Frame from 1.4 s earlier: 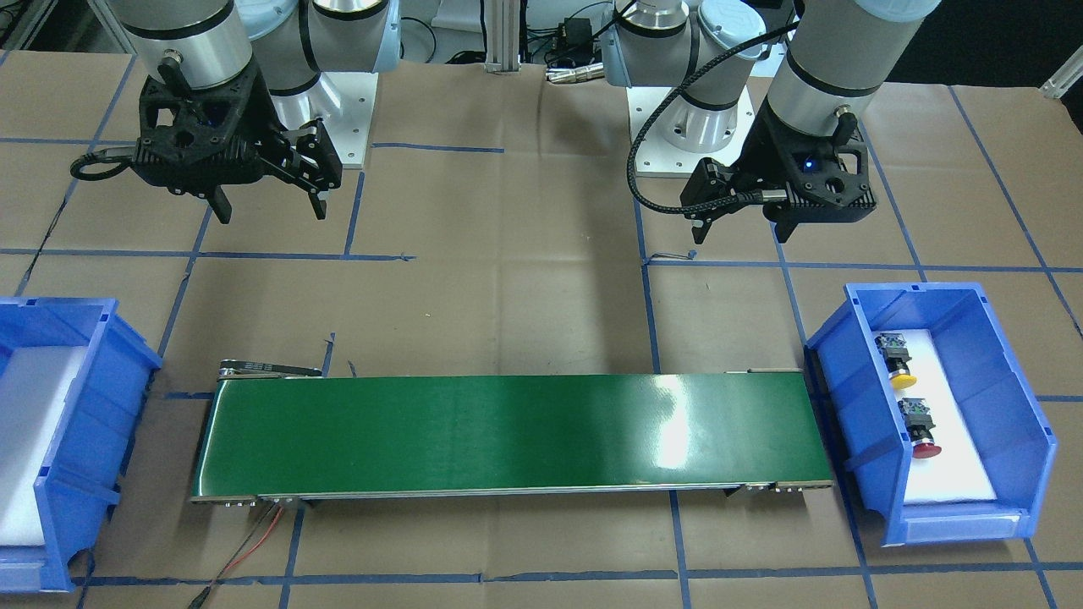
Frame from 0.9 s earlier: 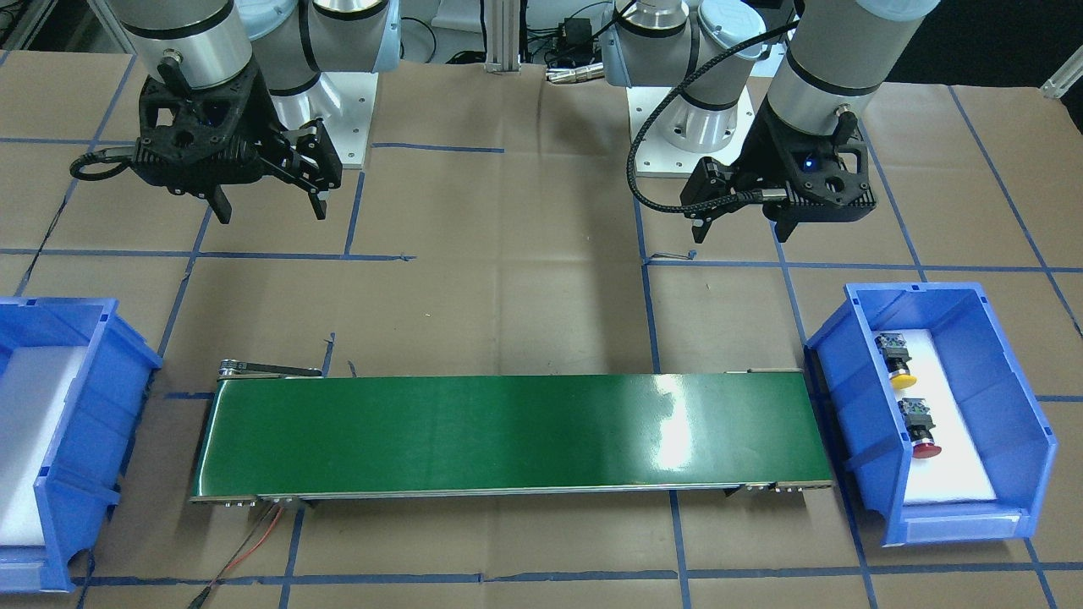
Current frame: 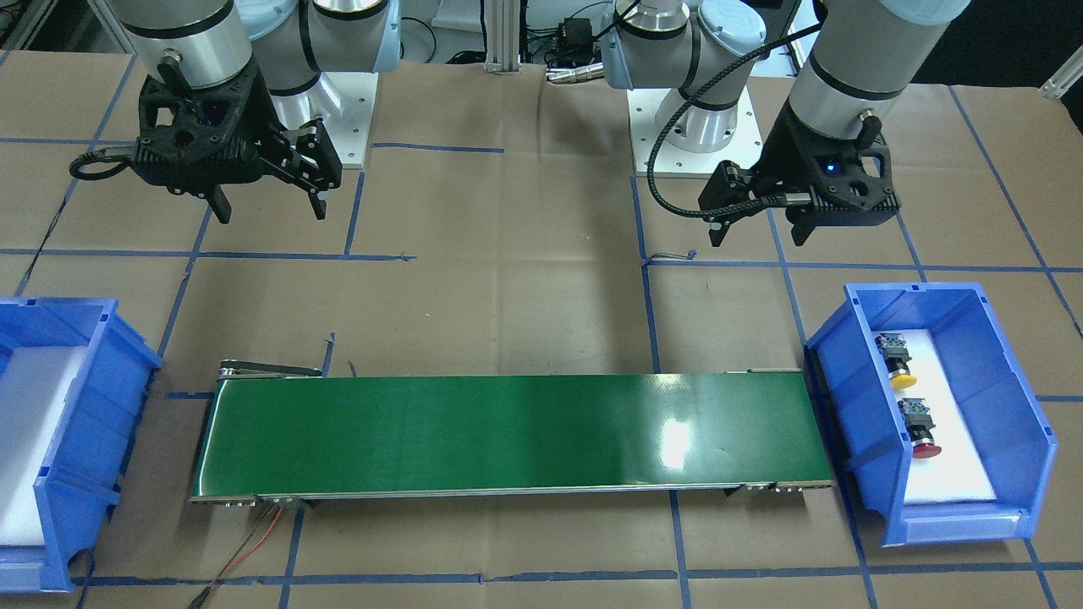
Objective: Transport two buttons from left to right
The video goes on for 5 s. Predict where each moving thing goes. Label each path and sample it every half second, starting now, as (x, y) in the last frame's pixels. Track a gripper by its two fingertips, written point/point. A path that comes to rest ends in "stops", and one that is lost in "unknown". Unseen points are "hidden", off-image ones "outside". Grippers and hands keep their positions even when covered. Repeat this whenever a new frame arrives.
yellow push button: (897, 360) (897, 360) (897, 360) (897, 360) (897, 360) (897, 360) (897, 360) (897, 360) (897, 360) (921, 359) (961, 354)
robot's left gripper: (789, 240)/(714, 240) (872, 252)/(799, 253) (967, 257)/(898, 255) (1003, 287)/(937, 285) (996, 328)/(932, 325) (958, 363)/(899, 361) (925, 368)/(868, 367) (908, 361)/(855, 360) (896, 358)/(869, 358) (914, 358)/(889, 358) (986, 345)/(958, 345)

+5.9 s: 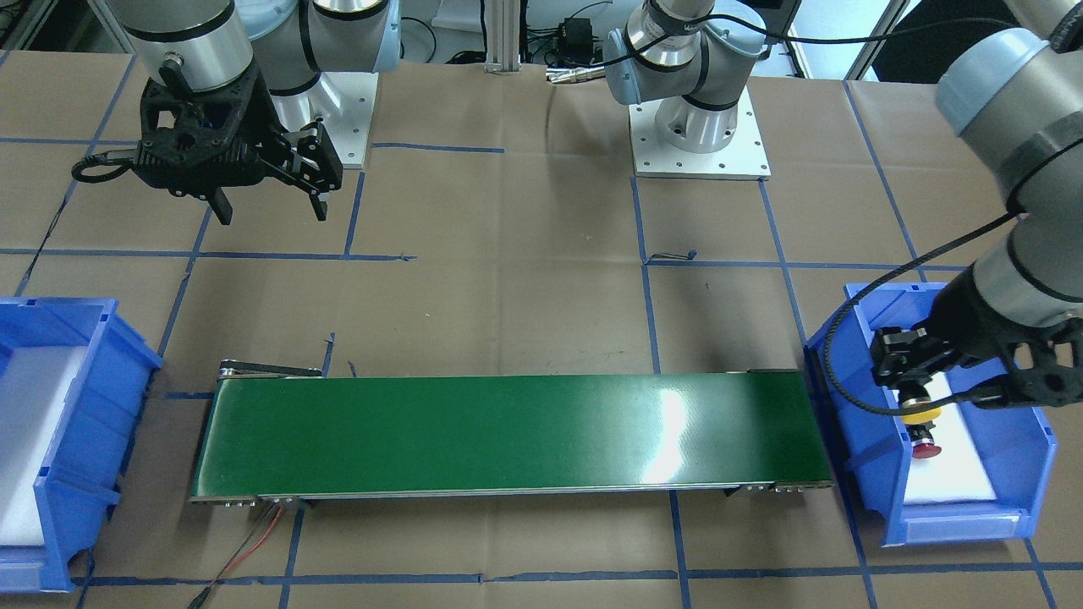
yellow push button: (909, 384) (845, 406) (781, 428) (750, 434) (731, 433) (714, 434) (699, 435) (683, 436) (667, 436) (649, 436) (634, 436)
robot's left gripper: (917, 375)/(884, 376) (813, 396)/(782, 398) (779, 418)/(750, 419) (758, 427)/(731, 428) (744, 424)/(712, 425) (795, 424)/(726, 427) (861, 406)/(780, 409) (980, 415)/(901, 415) (1062, 410)/(988, 404) (1025, 420)/(956, 415) (978, 422)/(916, 419)
robot's right gripper: (319, 213)/(232, 216) (319, 214)/(232, 216) (319, 215)/(232, 218) (319, 215)/(233, 218) (319, 215)/(233, 218) (319, 215)/(232, 218) (319, 215)/(232, 218) (319, 216)/(232, 218) (319, 244)/(232, 246) (317, 282)/(230, 281) (317, 288)/(231, 286)

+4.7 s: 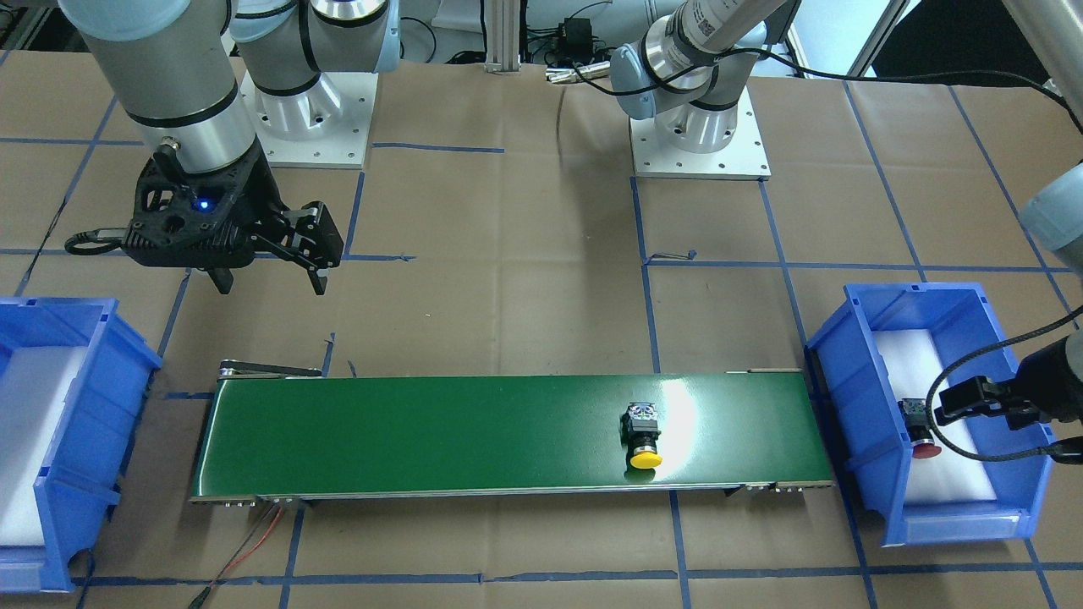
yellow push button: (641, 436) (628, 436) (615, 436) (598, 437) (579, 438) (561, 438) (544, 438) (528, 438) (513, 438) (499, 438) (485, 438)
red push button: (919, 426) (919, 426) (919, 426) (936, 420) (961, 412) (979, 397) (961, 382) (878, 391) (795, 401) (776, 409) (756, 417)
robot's left gripper: (1000, 425)/(934, 420) (966, 421)/(906, 419) (949, 426)/(891, 424) (933, 432)/(901, 431) (957, 431)/(928, 431) (1008, 393)/(977, 392) (980, 384)/(946, 384) (864, 387)/(830, 391) (807, 395)/(775, 399) (790, 401)/(760, 406) (762, 418)/(733, 421)
robot's right gripper: (317, 287)/(231, 285) (317, 288)/(231, 286) (317, 288)/(231, 285) (317, 287)/(231, 285) (317, 287)/(231, 284) (318, 287)/(233, 285) (318, 287)/(232, 285) (321, 293)/(236, 291) (323, 317)/(240, 315) (327, 356)/(244, 354) (329, 383)/(249, 379)

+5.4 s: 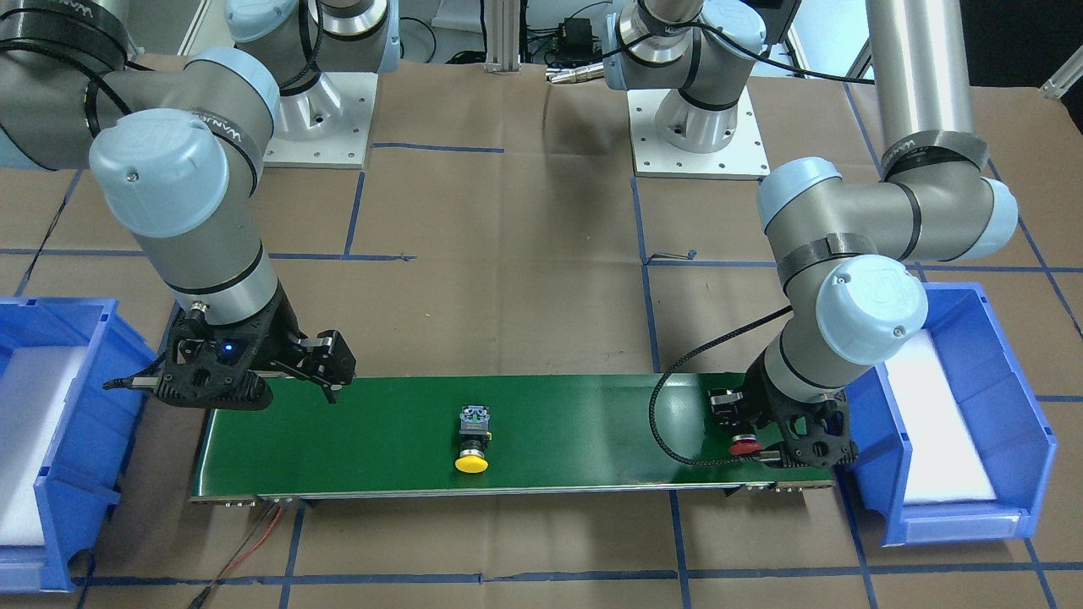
yellow push button: (474, 438) (455, 439) (437, 440) (424, 440) (399, 440) (385, 441) (371, 441) (353, 442) (333, 443) (311, 431) hidden
red push button: (739, 425) (740, 425) (741, 426) (737, 428) (714, 430) (702, 430) (689, 430) (672, 430) (653, 430) (638, 431) (621, 431)
robot's left gripper: (756, 423)/(726, 425) (766, 426)/(737, 428) (781, 426)/(737, 430) (813, 398)/(743, 404) (796, 330)/(719, 334) (781, 265)/(702, 266) (768, 246)/(692, 245) (764, 245)/(688, 243) (769, 245)/(693, 244) (776, 247)/(699, 246) (785, 248)/(708, 248)
robot's right gripper: (329, 394)/(249, 389) (333, 380)/(255, 375) (334, 380)/(257, 375) (333, 382)/(257, 377) (338, 386)/(262, 382) (353, 413)/(282, 407) (363, 437)/(294, 430) (369, 446)/(301, 439) (363, 450)/(307, 445) (326, 434)/(295, 431) (185, 379)/(148, 378)

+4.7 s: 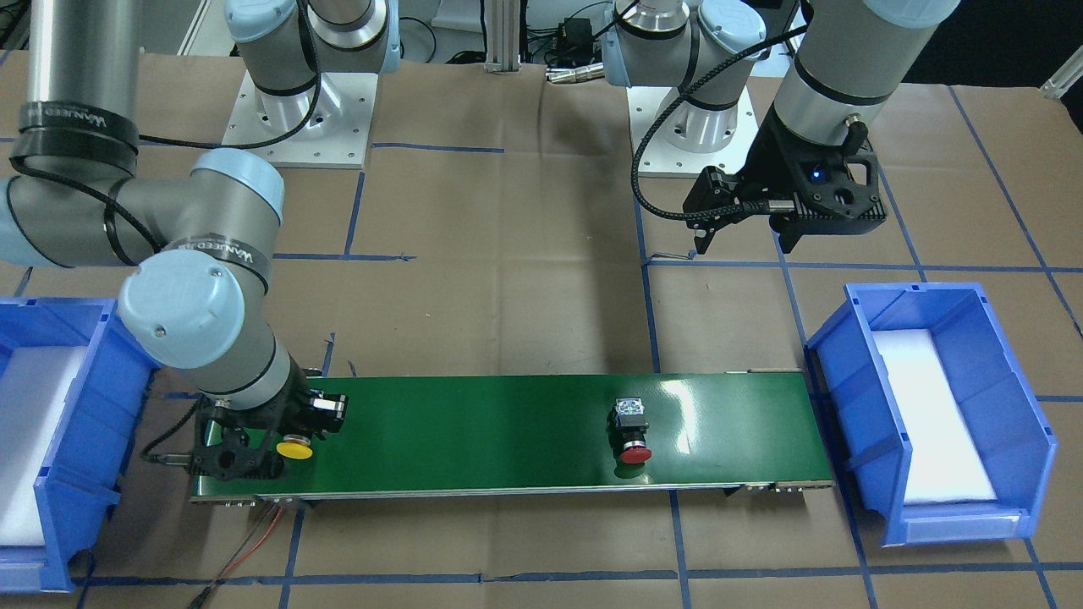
yellow push button: (301, 426) hidden hidden (7, 389) (24, 391) (51, 395) (49, 398) (49, 399) (49, 399) hidden hidden
red push button: (631, 431) (614, 431) (597, 431) (579, 431) (559, 432) (542, 433) (536, 433) (516, 433) (493, 434) (472, 435) (452, 435)
robot's right gripper: (288, 414)/(255, 412) (82, 357)/(41, 358) outside (0, 387)/outside (54, 394)/(22, 397) (69, 398)/(39, 400) (71, 399)/(9, 403) (21, 412)/outside (36, 419)/outside (95, 428)/(7, 444) (146, 431)/(59, 446)

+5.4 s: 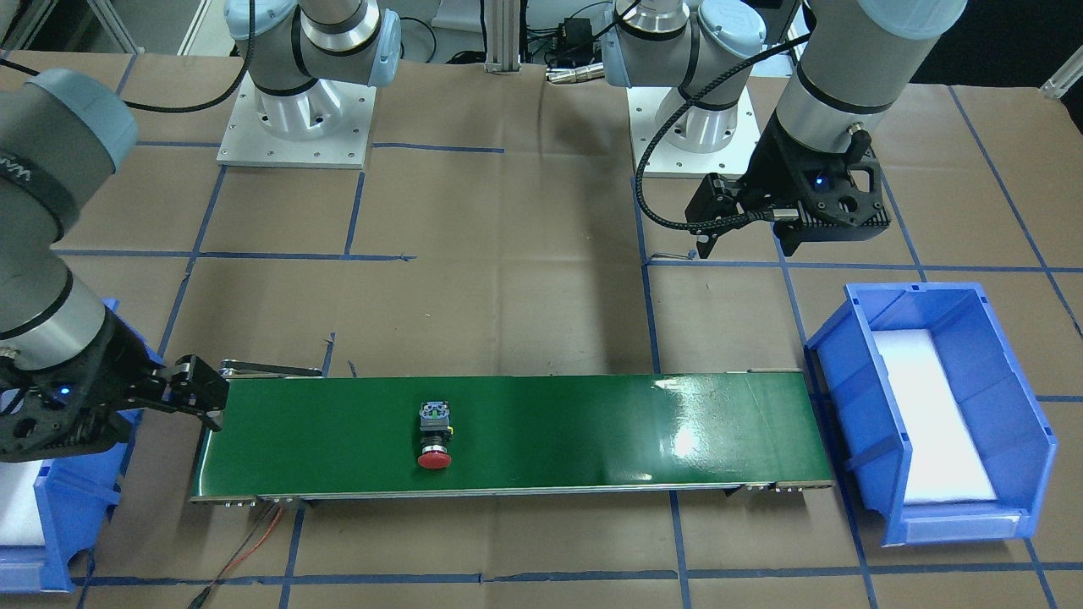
red push button: (435, 435) (416, 435) (398, 436) (380, 437) (362, 437) (344, 438) (297, 431) (244, 422) hidden hidden hidden
robot's right gripper: (210, 420)/(124, 430) (298, 391)/(217, 389) (349, 381)/(274, 375) (364, 406)/(291, 401) (375, 426)/(303, 422) (378, 434)/(309, 430) (352, 433)/(309, 430) (296, 420)/(261, 418) (113, 396)/(69, 394) outside outside

